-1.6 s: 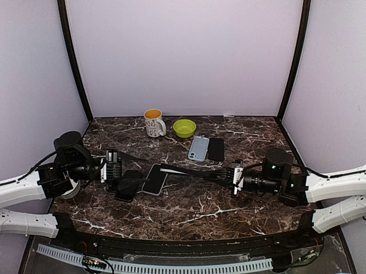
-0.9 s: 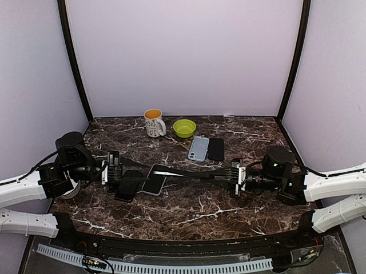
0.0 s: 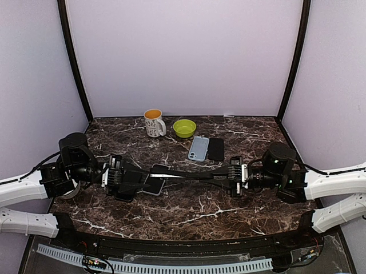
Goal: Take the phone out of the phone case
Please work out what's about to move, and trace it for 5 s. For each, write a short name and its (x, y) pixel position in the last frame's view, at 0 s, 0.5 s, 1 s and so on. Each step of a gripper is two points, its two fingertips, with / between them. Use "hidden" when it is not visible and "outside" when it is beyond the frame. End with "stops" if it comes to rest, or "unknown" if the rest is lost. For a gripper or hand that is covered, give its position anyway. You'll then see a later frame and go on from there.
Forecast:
black phone case: (180, 175) (176, 175) (173, 176) (169, 176) (169, 179) (169, 186) (169, 189) stops
silver-edged phone: (180, 175) (176, 176) (172, 176) (169, 176) (168, 179) (169, 187) (169, 190) stops
robot's left gripper: (150, 174)/(149, 186) (150, 177)/(148, 191) (150, 176)/(148, 188) (150, 177)/(149, 184) (150, 178)/(150, 181) (152, 183)/(152, 185) (154, 188)/(154, 190) stops
robot's right gripper: (200, 180)/(200, 175) (197, 180)/(197, 176) (192, 181)/(192, 177) (188, 182)/(188, 178) (186, 191)/(186, 169) (199, 200)/(196, 163) (183, 159)/(189, 137) (165, 176)/(176, 157) (154, 190)/(162, 175) (149, 188)/(156, 175) (152, 186)/(158, 175)

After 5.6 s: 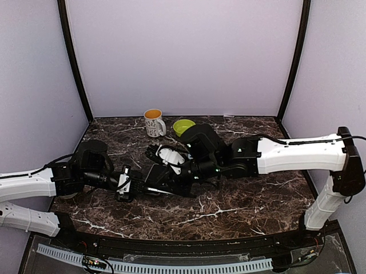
black phone case: (168, 190) (168, 191) (167, 193) (166, 194) (167, 196) (168, 196) (169, 197) (169, 196) (171, 196) (200, 206) (221, 186)
silver-edged phone: (168, 191) (167, 192) (166, 194) (166, 196) (166, 197) (166, 197) (166, 197) (166, 196) (166, 197) (166, 191) (166, 181)
robot's left gripper: (154, 188)/(154, 191) (154, 189)/(153, 192) (153, 192)/(152, 194) (152, 192)/(152, 194) (152, 193)/(152, 195) (153, 191)/(153, 194) (153, 192)/(153, 194) (154, 190)/(154, 193) (154, 191)/(154, 193) (153, 192)/(153, 194) (152, 179)/(152, 181)
robot's right gripper: (157, 186)/(160, 179) (157, 188)/(160, 181) (153, 190)/(157, 182) (152, 191)/(155, 184) (152, 193)/(154, 189) (154, 193)/(155, 190) (156, 194)/(158, 191) (159, 192)/(160, 190) (160, 193)/(161, 190) (192, 203)/(193, 201) (210, 172)/(212, 170)

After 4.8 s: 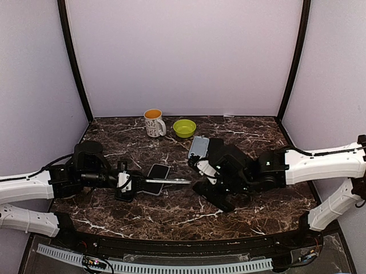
black phone case: (214, 197) (232, 168) (239, 153) (235, 151) (230, 150) stops
robot's right gripper: (202, 187)/(204, 185) (228, 150)/(230, 149) (245, 138)/(247, 139) (235, 136)/(237, 138) (234, 138)/(235, 139) (232, 141)/(239, 146) (236, 129)/(250, 135) (223, 123)/(240, 121) (201, 167)/(208, 142) (184, 199)/(186, 172) (181, 190)/(184, 174)

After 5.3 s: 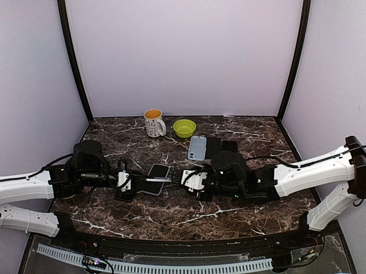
silver-edged phone: (167, 180) (167, 182) (177, 166) (214, 141) (234, 148) (250, 154) (247, 154) (245, 155) stops
robot's left gripper: (153, 178)/(153, 180) (152, 175)/(152, 183) (151, 153)/(153, 182) (148, 148)/(153, 177) (148, 148)/(153, 176) (148, 148)/(153, 176) (148, 148)/(153, 176) (148, 148)/(153, 176) (148, 148)/(153, 176) (153, 141)/(161, 164) (152, 136)/(169, 149)
robot's right gripper: (181, 185)/(183, 174) (181, 185)/(181, 182) (189, 174)/(191, 171) (223, 150)/(224, 149) (255, 149)/(256, 149) (250, 158)/(252, 159) (244, 156)/(246, 157) (244, 160)/(249, 162) (247, 153)/(256, 156) (244, 143)/(257, 145) (248, 128)/(265, 131)

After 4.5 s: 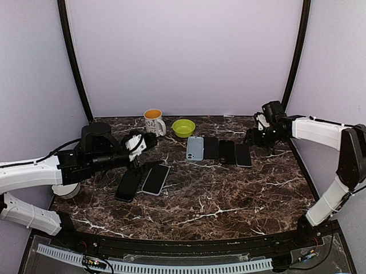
phone in lavender case: (156, 179) (156, 179) (156, 179) (156, 179) (156, 180) (157, 179) (161, 178) (166, 166) (172, 151) (175, 148) (176, 150)
robot's left gripper: (154, 139)/(162, 161) (151, 139)/(169, 150) (141, 169)/(163, 174) (140, 179)/(162, 184) (142, 184)/(163, 189) (145, 182)/(163, 186) (147, 182)/(164, 187) (155, 167)/(170, 175) (160, 143)/(173, 156) (161, 148)/(173, 162) (163, 149)/(174, 164)
robot's right gripper: (244, 142)/(258, 144) (248, 128)/(265, 131) (246, 132)/(265, 135) (247, 133)/(266, 135) (247, 133)/(266, 135) (247, 133)/(267, 135) (243, 134)/(261, 136) (227, 135)/(242, 140) (208, 136)/(220, 144) (193, 138)/(203, 149) (186, 143)/(193, 151)

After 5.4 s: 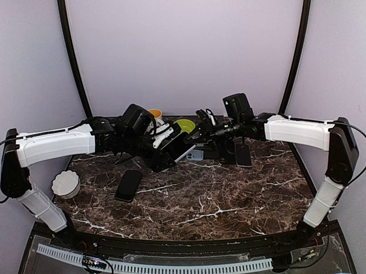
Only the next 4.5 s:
phone in lavender case: (177, 151) (176, 152) (176, 152) (184, 148) (195, 142) (195, 147) (194, 167) (190, 173) (184, 179) (181, 182)
robot's left gripper: (164, 149)/(175, 164) (165, 150)/(175, 165) (164, 151)/(174, 167) (156, 135)/(169, 157) (148, 135)/(160, 159) (152, 153)/(155, 179) (154, 167)/(153, 190) (156, 176)/(152, 196) (156, 179)/(152, 199) (155, 185)/(151, 201)
robot's right gripper: (184, 141)/(189, 147) (185, 144)/(188, 148) (186, 148)/(187, 149) (195, 144)/(196, 144) (207, 142)/(208, 141) (207, 142)/(208, 139) (210, 166)/(209, 163) (204, 176)/(203, 172) (200, 179)/(199, 175) (198, 179)/(196, 176)

